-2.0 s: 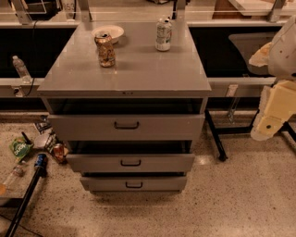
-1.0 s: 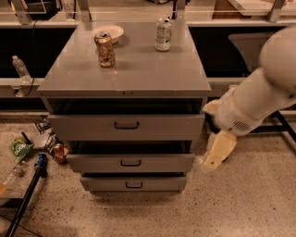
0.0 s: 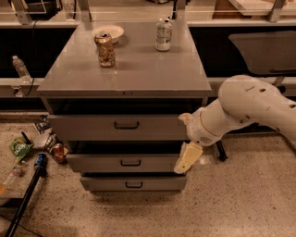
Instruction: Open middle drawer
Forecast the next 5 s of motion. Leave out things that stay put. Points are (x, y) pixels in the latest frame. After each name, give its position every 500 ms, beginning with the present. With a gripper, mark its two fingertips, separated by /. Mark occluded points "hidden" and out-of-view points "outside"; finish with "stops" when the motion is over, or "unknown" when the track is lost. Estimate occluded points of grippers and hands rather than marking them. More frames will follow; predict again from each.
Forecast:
gray drawer with black handle: (130, 156) (130, 156) (130, 156) (130, 156) (130, 156) (130, 156) (130, 156) (130, 156) (130, 156) (130, 162) (130, 165)
robot gripper: (179, 117)/(177, 172) (166, 134)/(167, 184) (160, 143)/(164, 190) (158, 147)/(163, 191) (158, 148)/(163, 192) (156, 148)/(163, 190) (156, 146)/(165, 187) (158, 150)/(163, 184) (158, 152)/(160, 177) (162, 163)/(163, 174) (163, 166)/(163, 171)

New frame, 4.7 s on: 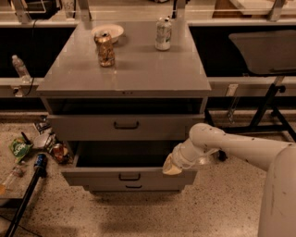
gray drawer with black handle: (130, 164) (130, 165) (130, 165) (130, 166) (130, 166) (130, 166) (130, 166) (130, 166) (129, 171) (129, 176) (129, 179)
robot gripper: (163, 167)/(164, 173) (162, 166)/(163, 170) (162, 164)/(162, 168) (162, 161)/(162, 164) (163, 159)/(164, 162) (163, 160)/(164, 163) (161, 163)/(162, 166) (159, 166)/(161, 169) (157, 174)/(158, 177) (154, 184)/(154, 187) (152, 187)/(153, 190)

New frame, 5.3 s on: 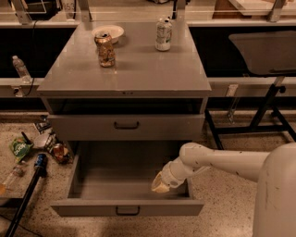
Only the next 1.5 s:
robot gripper: (152, 187)/(153, 190) (154, 175)/(155, 178) (159, 169)/(159, 172) (162, 166)/(162, 168)

